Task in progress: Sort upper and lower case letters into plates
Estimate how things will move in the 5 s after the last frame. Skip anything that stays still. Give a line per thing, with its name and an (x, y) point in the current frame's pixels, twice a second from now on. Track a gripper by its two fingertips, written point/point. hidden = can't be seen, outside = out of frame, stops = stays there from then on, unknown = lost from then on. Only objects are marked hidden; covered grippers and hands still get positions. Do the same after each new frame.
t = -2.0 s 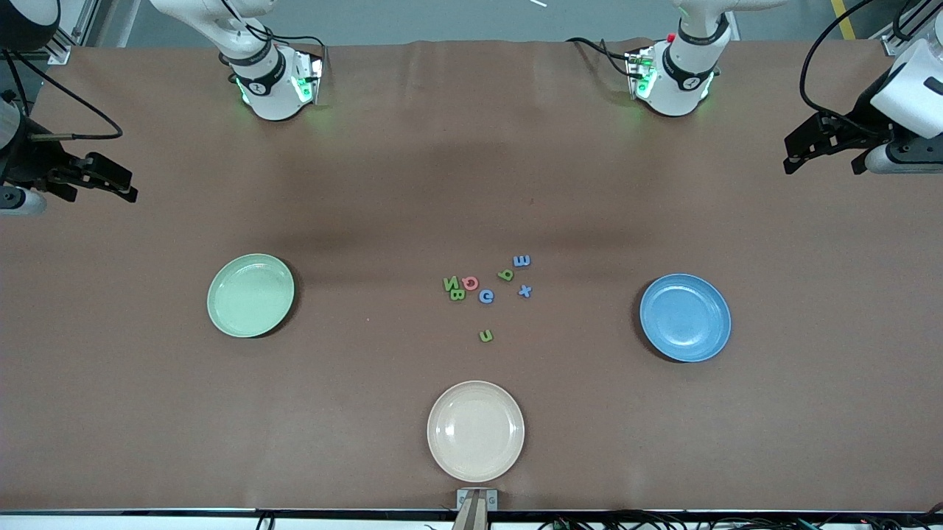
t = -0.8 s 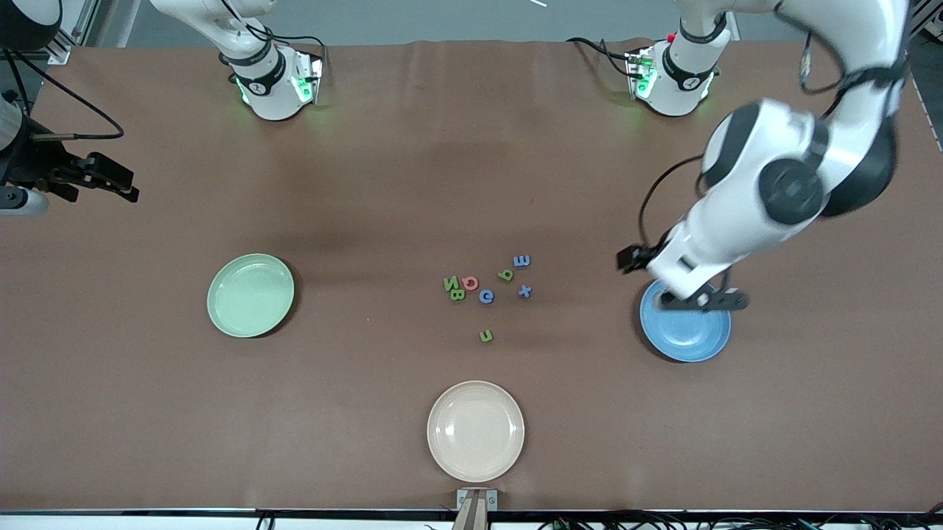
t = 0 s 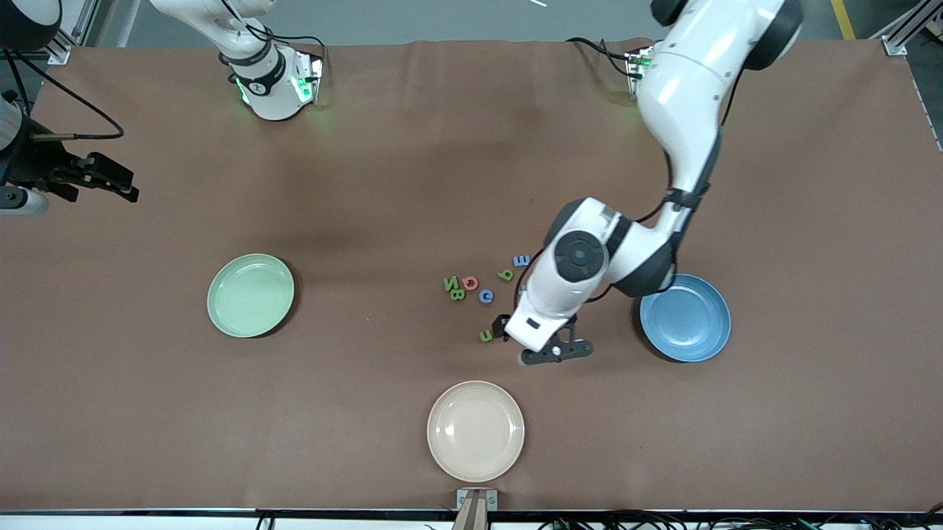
robot's left gripper: (505, 337)/(547, 331) (481, 349)/(513, 343) (471, 342)/(499, 339) (471, 341)/(496, 339) (471, 339)/(494, 336) (474, 337)/(492, 335) (477, 337)/(493, 335) (481, 336)/(492, 334) (495, 336)/(506, 334) (551, 342)/(562, 337) (639, 332)/(652, 327)
robot's right gripper: (79, 197)/(135, 197) (90, 215)/(144, 215) (133, 250)/(182, 254) (275, 257)/(317, 270) (308, 264)/(347, 277) (308, 264)/(347, 277) (323, 268)/(362, 280) (354, 270)/(391, 281) (395, 267)/(431, 276) (411, 266)/(448, 269) (415, 273)/(451, 275)

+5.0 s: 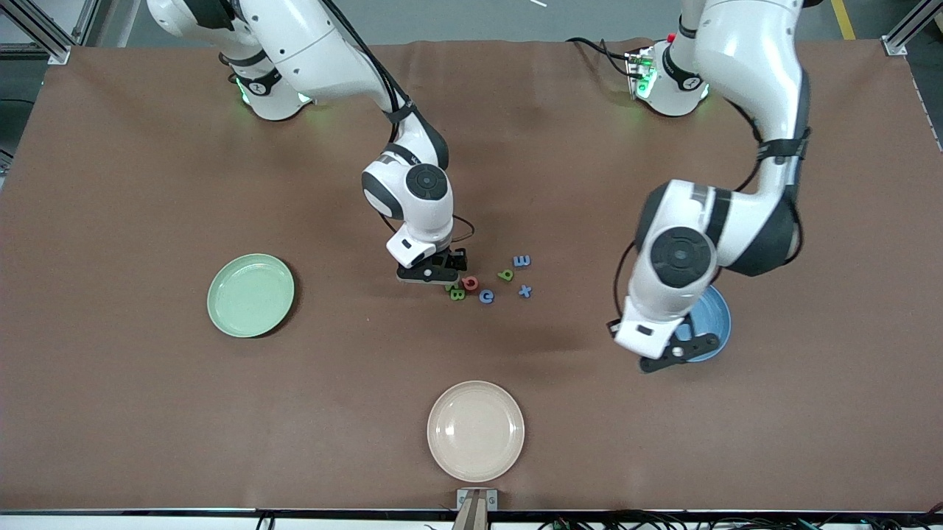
green letter B: (457, 293) (459, 298) (461, 307) (462, 312) stops
robot's left gripper: (636, 333)/(649, 328) (682, 311)/(694, 306) (698, 316)/(709, 312) (675, 321)/(707, 310) (674, 319)/(719, 305) (678, 322)/(724, 308) (665, 320)/(714, 309) (627, 316)/(674, 308) (570, 312)/(609, 295) (550, 311)/(586, 289) (523, 310)/(549, 285)
robot's right gripper: (415, 273)/(451, 275) (422, 281)/(458, 283) (421, 293)/(457, 295) (421, 304)/(456, 307) (430, 303)/(464, 305) (436, 302)/(470, 305) (440, 299)/(473, 302) (452, 302)/(468, 303) (438, 310)/(452, 311) (342, 313)/(356, 312) (265, 272)/(280, 271)

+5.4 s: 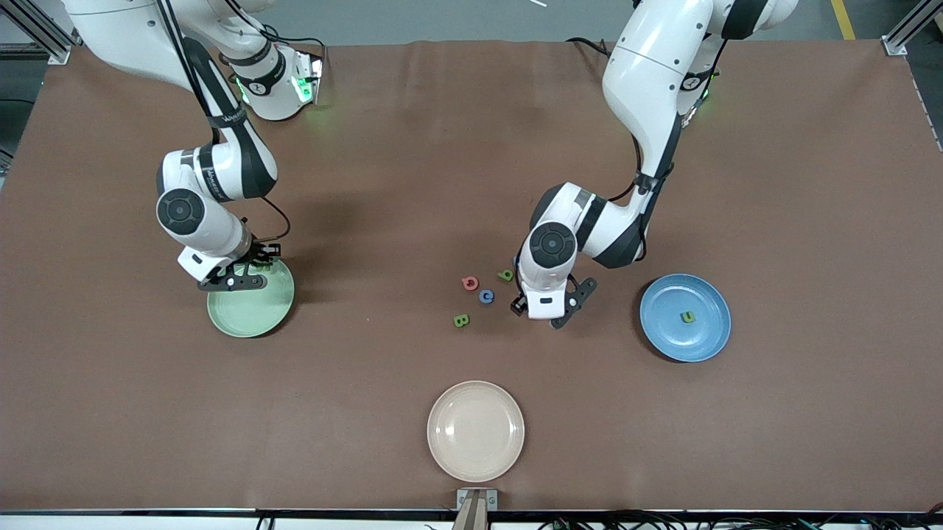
robot's left gripper: (523, 306)/(544, 282) (521, 299)/(537, 279) (520, 298)/(531, 285) (523, 300)/(530, 292) (570, 323)/(579, 315) (633, 325)/(642, 319) (657, 319)/(667, 313) (657, 327)/(685, 312) (628, 311)/(666, 292) (594, 297)/(630, 275) (566, 294)/(599, 270)
robot's right gripper: (254, 262)/(268, 262) (249, 271)/(266, 271) (263, 280)/(303, 283) (351, 273)/(386, 290) (412, 288)/(440, 313) (442, 297)/(469, 323) (445, 302)/(466, 323) (450, 303)/(468, 321) (455, 310)/(462, 318) (419, 315)/(428, 321) (322, 287)/(332, 291)

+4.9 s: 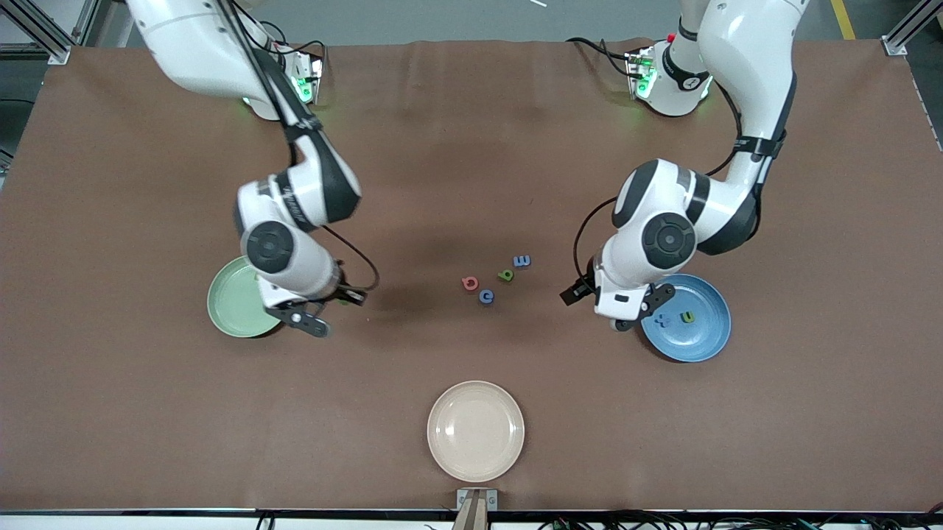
robot's left gripper: (571, 294)/(604, 270) (562, 295)/(595, 270) (559, 294)/(591, 269) (551, 287)/(572, 254) (532, 275)/(543, 243) (519, 268)/(524, 242) (519, 268)/(523, 248) (528, 276)/(530, 266) (588, 308)/(593, 298) (672, 317)/(679, 308) (676, 309)/(693, 291)
robot's right gripper: (340, 293)/(350, 297) (264, 276)/(274, 278) (230, 279)/(240, 280) (227, 287)/(250, 290) (313, 275)/(347, 289) (404, 262)/(433, 284) (435, 262)/(462, 286) (451, 271)/(476, 296) (458, 269)/(481, 290) (460, 276)/(472, 287) (416, 284)/(428, 293)

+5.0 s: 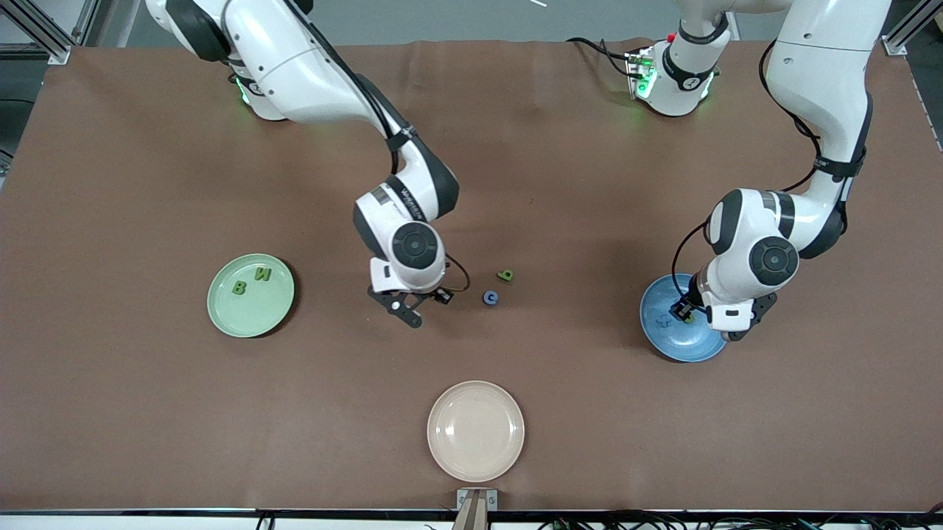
green letter p: (505, 274) (505, 274) (505, 274) (505, 274) hidden hidden hidden hidden (675, 325) stops
robot's left gripper: (676, 309)/(693, 291) (619, 312)/(648, 285) (538, 301)/(561, 274) (507, 293)/(525, 268) (501, 283)/(514, 262) (504, 280)/(510, 271) (563, 322)/(569, 313) (646, 329)/(654, 321) (670, 329)/(682, 318) (706, 336)/(741, 310) (767, 298)/(819, 287)
robot's right gripper: (418, 284)/(430, 293) (348, 281)/(362, 288) (274, 286)/(288, 289) (271, 286)/(284, 289) (255, 290)/(278, 295) (307, 282)/(344, 295) (408, 271)/(440, 292) (457, 273)/(486, 297) (477, 277)/(505, 297) (474, 286)/(501, 302) (481, 290)/(498, 299)

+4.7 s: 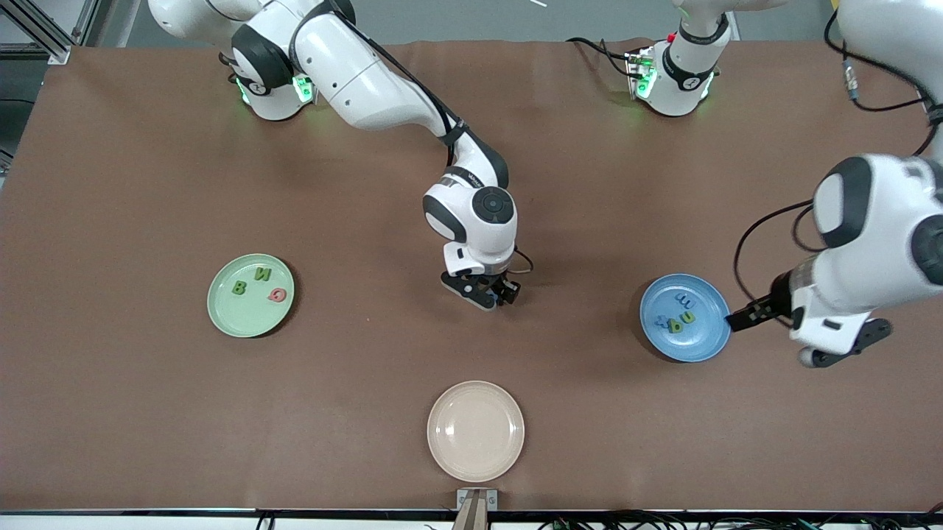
blue letter G: (491, 297) hidden hidden (306, 314) (294, 311) (276, 308) (258, 304) stops
robot's left gripper: (732, 322)/(774, 300) (778, 289)/(832, 281) (802, 256)/(863, 250) (818, 211)/(882, 205) (819, 188)/(880, 182) (819, 187)/(880, 181) (819, 189)/(880, 183) (814, 191)/(876, 186) (793, 191)/(854, 188) stops
robot's right gripper: (474, 286)/(501, 301) (484, 291)/(496, 298) (452, 306)/(465, 312) (333, 309)/(348, 313) (248, 303)/(263, 304) (238, 299)/(252, 300) (237, 298)/(262, 299) (212, 297)/(253, 295) (136, 274)/(183, 267) (73, 244)/(129, 237) (56, 229)/(114, 222)

